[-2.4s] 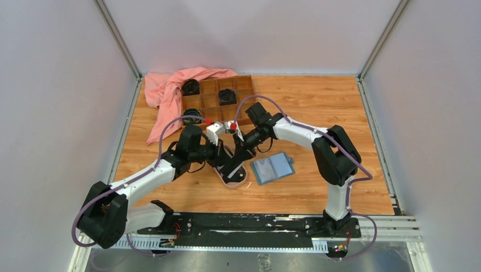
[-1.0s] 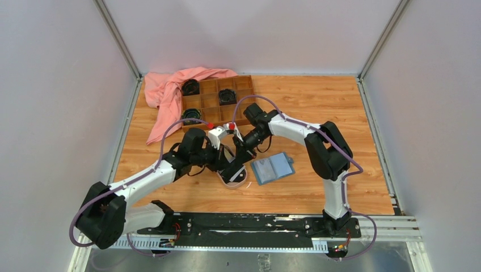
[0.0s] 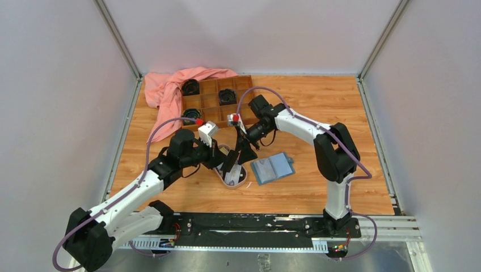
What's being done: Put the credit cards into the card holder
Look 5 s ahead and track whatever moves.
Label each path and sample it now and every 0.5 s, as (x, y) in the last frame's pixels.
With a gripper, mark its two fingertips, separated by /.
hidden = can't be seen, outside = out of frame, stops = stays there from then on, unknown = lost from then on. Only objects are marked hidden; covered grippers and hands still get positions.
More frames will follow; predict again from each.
black credit card: (231, 161) (239, 156) (248, 151) (253, 147) (255, 149) (263, 151) (272, 153) (273, 158) (275, 157) (281, 155) (281, 158)
robot's left gripper: (228, 158)/(228, 158) (233, 155)/(233, 155) (243, 148)/(243, 148) (249, 145)/(249, 145) (247, 144)/(249, 146) (229, 144)/(239, 153) (238, 121)/(246, 123) (247, 93)/(250, 90) (249, 88)/(252, 87) (250, 128)/(262, 136) (259, 151)/(264, 154)
robot's right gripper: (238, 163)/(236, 152) (256, 152)/(254, 137) (262, 153)/(260, 144) (260, 142)/(258, 139) (259, 141)/(259, 141) (267, 149)/(267, 149) (276, 148)/(276, 148) (277, 153)/(277, 153) (277, 154)/(277, 154) (287, 147)/(287, 147) (286, 152)/(286, 152)

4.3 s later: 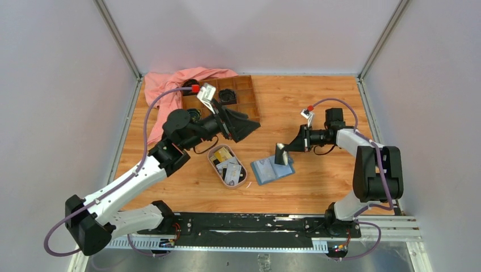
black credit card: (281, 154) (282, 157) (279, 161) (279, 162) (278, 164) (275, 168) (274, 169) (270, 171) stops
robot's left gripper: (248, 115)/(260, 123) (257, 144)/(263, 148) (260, 158)/(264, 161) (259, 165)/(263, 167) (259, 166)/(263, 168) (260, 165)/(264, 167) (260, 165)/(264, 167) (260, 165)/(264, 167) (258, 159)/(264, 163) (250, 162)/(257, 165) (251, 162)/(251, 162)
robot's right gripper: (285, 149)/(285, 149) (286, 151)/(286, 151) (283, 155)/(283, 155) (283, 155)/(283, 155) (281, 158)/(281, 158) (278, 162)/(278, 162) (278, 164)/(278, 164) (273, 164)/(273, 164) (268, 165)/(270, 165) (270, 163)/(273, 161) (275, 164)/(275, 164)

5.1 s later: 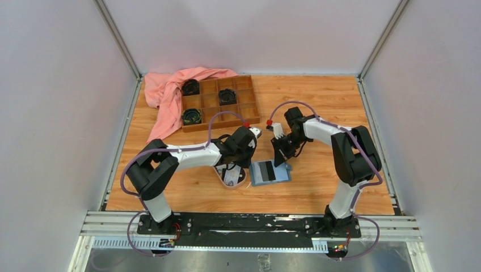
robot's left gripper: (250, 164)/(250, 164) (253, 171)/(253, 171) (254, 171)/(255, 171) (254, 171)/(255, 171) (254, 171)/(255, 171) (251, 169)/(252, 170) (240, 152)/(246, 157) (220, 158)/(235, 170) (223, 165)/(232, 170) (226, 167)/(231, 170) (228, 165)/(229, 166)
robot's right gripper: (275, 165)/(275, 165) (272, 168)/(272, 168) (268, 169)/(268, 169) (274, 166)/(274, 166) (271, 169)/(271, 169) (272, 166)/(272, 166) (279, 150)/(279, 149) (275, 155)/(275, 147) stops

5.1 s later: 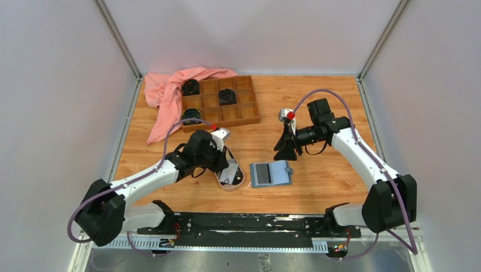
robot's left gripper: (227, 164)/(228, 165) (227, 162)/(228, 162) (227, 166)/(227, 166) (226, 167)/(226, 167) (225, 167)/(227, 169) (215, 160)/(229, 173) (213, 163)/(226, 170) (222, 169)/(226, 171) (230, 171)/(230, 171) (230, 168)/(233, 173) (227, 168)/(230, 171)
robot's right gripper: (274, 158)/(274, 150) (272, 161)/(272, 153) (250, 165)/(245, 152) (233, 168)/(229, 158) (230, 169)/(230, 169) (232, 169)/(232, 169) (231, 162)/(231, 162) (231, 162)/(231, 162) (234, 166)/(232, 162) (234, 164)/(234, 164) (232, 162)/(232, 162)

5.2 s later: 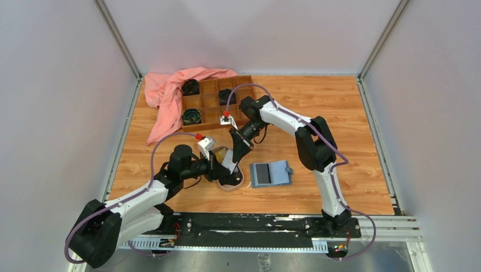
silver credit card: (230, 162) (230, 161) (231, 161) (231, 162) (231, 163) (229, 163) (225, 165) (222, 160) (224, 162) (239, 166) (250, 167)
robot's left gripper: (230, 171)/(230, 171) (231, 170)/(231, 170) (229, 167)/(233, 171) (225, 161)/(228, 163) (229, 157)/(230, 158) (228, 158)/(228, 158) (225, 160)/(225, 160) (221, 155)/(221, 155) (221, 158)/(221, 158) (240, 163)/(240, 163) (249, 161)/(249, 161)
robot's right gripper: (233, 162)/(233, 162) (235, 166)/(232, 162) (234, 163)/(234, 163) (234, 164)/(234, 164) (234, 165)/(234, 165) (233, 165)/(233, 164) (232, 168)/(231, 166) (231, 165)/(230, 159) (242, 157)/(239, 145) (265, 168)/(261, 156) (259, 163)/(257, 158)

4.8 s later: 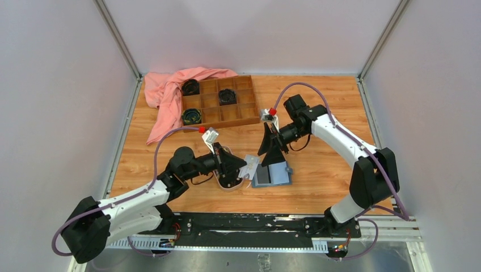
silver credit card: (249, 167) (251, 166) (254, 170) (258, 173) (257, 167) (255, 164) (254, 164) (254, 161) (262, 166) (263, 170) (264, 173)
robot's left gripper: (246, 162)/(246, 162) (249, 160)/(249, 160) (242, 159)/(246, 168) (251, 164)/(254, 171) (242, 169)/(246, 176) (248, 167)/(249, 169) (250, 168)/(250, 168) (248, 165)/(248, 165) (258, 168)/(258, 168) (259, 176)/(259, 176) (259, 177)/(259, 177)
robot's right gripper: (261, 164)/(258, 155) (256, 163)/(256, 163) (259, 164)/(259, 164) (262, 172)/(262, 172) (262, 164)/(262, 164) (259, 161)/(259, 161) (260, 160)/(258, 157) (281, 146)/(281, 145) (281, 157)/(281, 157) (281, 164)/(281, 164) (282, 167)/(282, 167)

